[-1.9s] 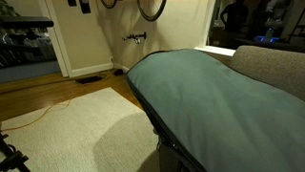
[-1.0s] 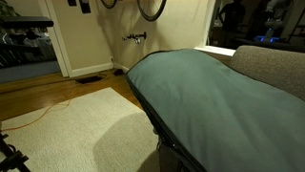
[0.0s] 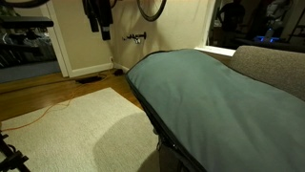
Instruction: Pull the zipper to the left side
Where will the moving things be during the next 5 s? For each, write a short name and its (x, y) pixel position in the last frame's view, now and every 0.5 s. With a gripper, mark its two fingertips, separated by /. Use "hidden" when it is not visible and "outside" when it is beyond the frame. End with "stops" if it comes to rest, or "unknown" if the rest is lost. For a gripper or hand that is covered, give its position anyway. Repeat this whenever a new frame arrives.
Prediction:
gripper: (107, 39)/(97, 32) (119, 57)/(111, 50) (123, 74)/(117, 66) (124, 91)/(120, 81) (131, 103)/(127, 90) (123, 102)/(120, 91) (120, 119)/(119, 107) (132, 124)/(131, 112) (132, 125)/(132, 113) (142, 137)/(137, 123) (151, 144)/(142, 129)

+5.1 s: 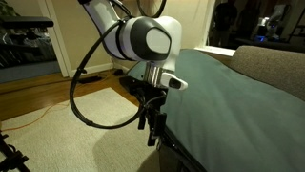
gripper: (151, 145)/(142, 130) (155, 149)/(143, 133) (151, 147)/(139, 129) (152, 141)/(140, 124) (161, 148)/(150, 130) (166, 158)/(154, 138) (165, 159)/(152, 139) (159, 156)/(150, 141) (162, 156)/(152, 140) (165, 158)/(153, 138) (163, 156)/(154, 141)

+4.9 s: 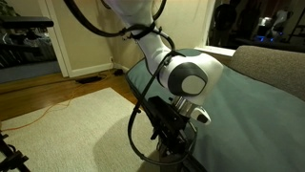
black zipper pull: (159, 144) (158, 144) (158, 144) (157, 141) (154, 137) (151, 132) (148, 127) (145, 122) (142, 118) (139, 114) (137, 110)
gripper: (164, 157)/(153, 141) (158, 150)/(154, 144) (156, 149)/(155, 147) (156, 146)/(155, 145) (153, 140)/(153, 139) (151, 137)/(150, 136) (146, 131)/(145, 129) (142, 125)/(142, 124) (140, 122)/(140, 121) (137, 118)/(137, 117) (135, 113)/(134, 112)

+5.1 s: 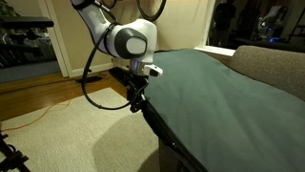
black zipper pull: (136, 109) (135, 107) (134, 106) (132, 104) (131, 103) (130, 101) (128, 100) (126, 98) (125, 96) (123, 92) (121, 90)
gripper: (135, 113)/(134, 112) (133, 111)/(133, 110) (132, 109)/(132, 109) (131, 108)/(130, 107) (130, 106)/(129, 105) (128, 104)/(128, 104) (127, 103)/(126, 103) (125, 101)/(125, 101) (124, 99)/(123, 99) (121, 95)/(121, 95) (120, 93)/(119, 92)

